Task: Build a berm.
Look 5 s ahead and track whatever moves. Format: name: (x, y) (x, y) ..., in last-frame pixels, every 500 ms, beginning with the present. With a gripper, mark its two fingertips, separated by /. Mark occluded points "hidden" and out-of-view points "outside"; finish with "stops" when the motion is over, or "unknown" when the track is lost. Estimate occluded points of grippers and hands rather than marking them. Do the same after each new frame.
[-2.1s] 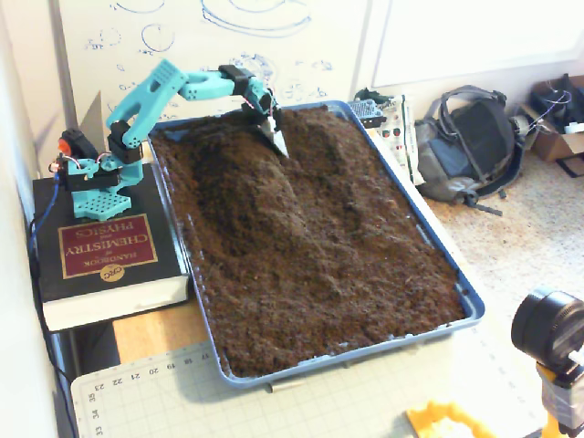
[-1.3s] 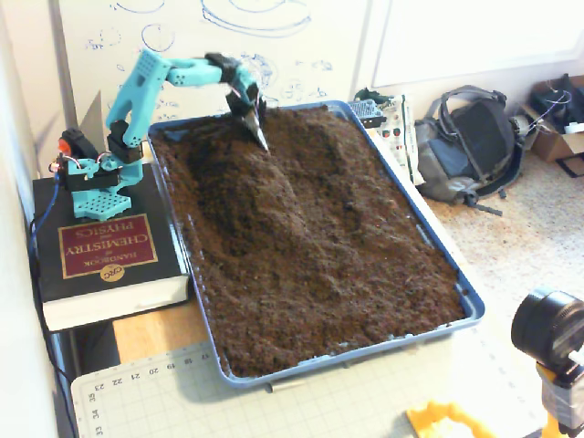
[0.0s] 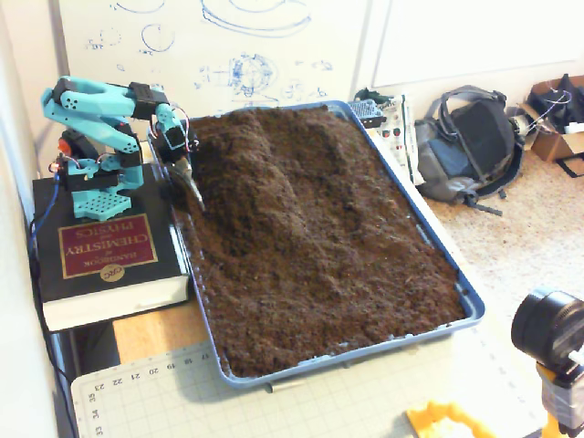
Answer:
robot gripper with scoop: (203, 211)/(204, 210) (209, 206)/(211, 205) (202, 210)/(204, 209) (212, 203)/(213, 203) (214, 209)/(216, 208) (226, 202)/(228, 201) (232, 196)/(234, 195) (241, 168)/(243, 167) (238, 160)/(240, 159) (223, 170)/(225, 169) (215, 166)/(217, 165)

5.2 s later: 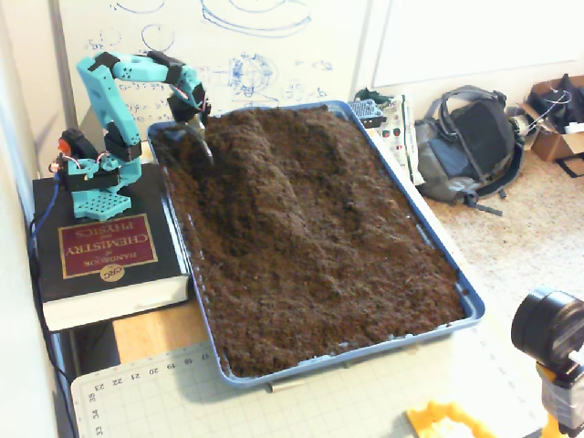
robot gripper with scoop: (212, 164)/(214, 163) (220, 160)/(222, 159) (229, 156)/(230, 156) (235, 156)/(237, 155) (235, 181)/(237, 180) (236, 245)/(238, 245) (241, 246)/(242, 245) (244, 241)/(246, 240) (247, 220)/(249, 219) (237, 231)/(239, 230) (227, 241)/(230, 240)

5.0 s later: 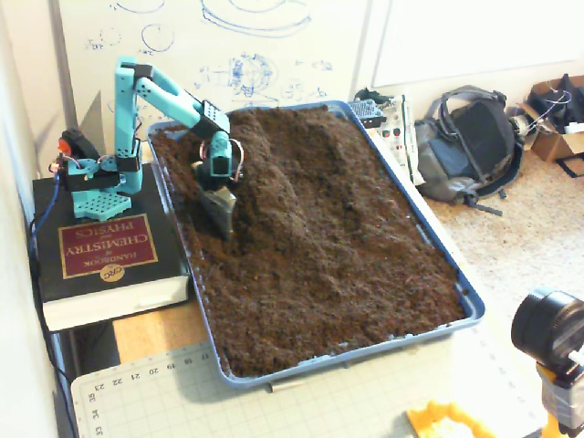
robot gripper with scoop: (227, 241)/(230, 240) (242, 235)/(244, 234) (247, 209)/(249, 208) (258, 176)/(260, 175) (249, 167)/(251, 166) (230, 169)/(232, 168) (226, 169)/(228, 168) (228, 174)/(229, 173) (223, 193)/(224, 192) (209, 202)/(211, 201) (196, 211)/(198, 210)

